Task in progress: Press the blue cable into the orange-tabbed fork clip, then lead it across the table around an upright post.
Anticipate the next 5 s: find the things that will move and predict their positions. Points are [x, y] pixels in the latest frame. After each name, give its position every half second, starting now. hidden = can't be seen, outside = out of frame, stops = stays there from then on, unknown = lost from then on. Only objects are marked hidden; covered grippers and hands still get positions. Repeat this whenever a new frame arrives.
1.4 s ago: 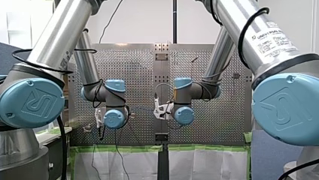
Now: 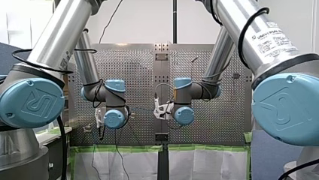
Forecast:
robot's right gripper: [171, 106] [171, 106] [171, 106] [171, 106] [171, 106] [171, 106] [171, 106] [171, 106] [165, 115] [167, 123] [170, 110]

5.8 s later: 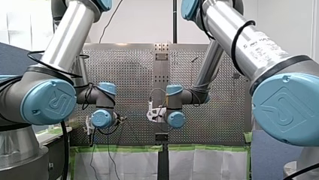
robot's left gripper: [117, 119] [112, 119] [110, 125] [112, 127] [111, 126] [111, 126] [111, 124] [112, 122] stops
robot's right gripper: [162, 110] [161, 119] [162, 130] [165, 128] [166, 128] [168, 129] [171, 128] [172, 124] [174, 120] [175, 116] [175, 117]

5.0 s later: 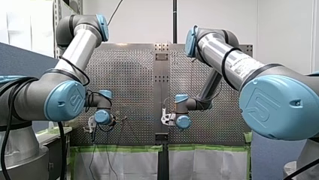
robot's left gripper: [113, 121] [112, 130] [114, 126] [116, 125] [119, 125] [120, 124] [120, 123] [121, 123] [125, 123] [131, 118] [131, 113]

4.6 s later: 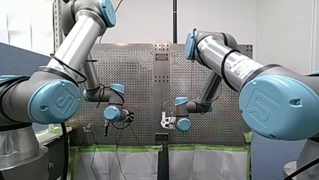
blue cable: [121, 137] [120, 137] [120, 137] [120, 137] [120, 137] [120, 136] [121, 135] [123, 131] [125, 126] [126, 121] [126, 117]
robot's left gripper: [132, 117] [131, 115] [132, 119] [132, 119] [132, 119] [131, 118] [135, 116] [139, 107] [141, 94] [142, 75] [142, 61]
robot's right gripper: [174, 120] [174, 121] [174, 121] [174, 121] [174, 121] [174, 121] [174, 120] [174, 108] [173, 97] [173, 79] [174, 60]

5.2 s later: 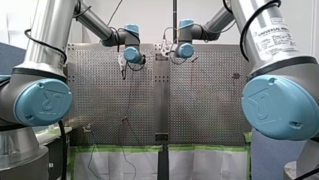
blue cable: [127, 115] [127, 113] [128, 112] [130, 112] [132, 112] [134, 111] [135, 110] [136, 109] [137, 109] [138, 110] [139, 112]
robot's left gripper: [143, 59] [145, 53] [150, 43] [158, 48] [165, 47] [171, 44] [176, 48] [179, 51] [181, 58] [180, 60] [179, 67]
robot's right gripper: [175, 51] [180, 39] [184, 42] [190, 42] [196, 41] [202, 42] [208, 43] [213, 45] [216, 47] [216, 56] [216, 63]

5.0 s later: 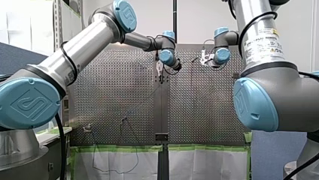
blue cable: [139, 112] [140, 112] [142, 109] [145, 107] [148, 104] [151, 101] [154, 98] [158, 99] [159, 99] stops
robot's left gripper: [179, 67] [178, 70] [178, 70] [176, 71] [175, 71] [174, 72] [173, 72] [173, 72] [171, 73] [169, 75] [169, 75]
robot's right gripper: [216, 63] [216, 74] [216, 87] [218, 102] [221, 111] [224, 121] [230, 131] [236, 144] [238, 143] [240, 149] [241, 149]

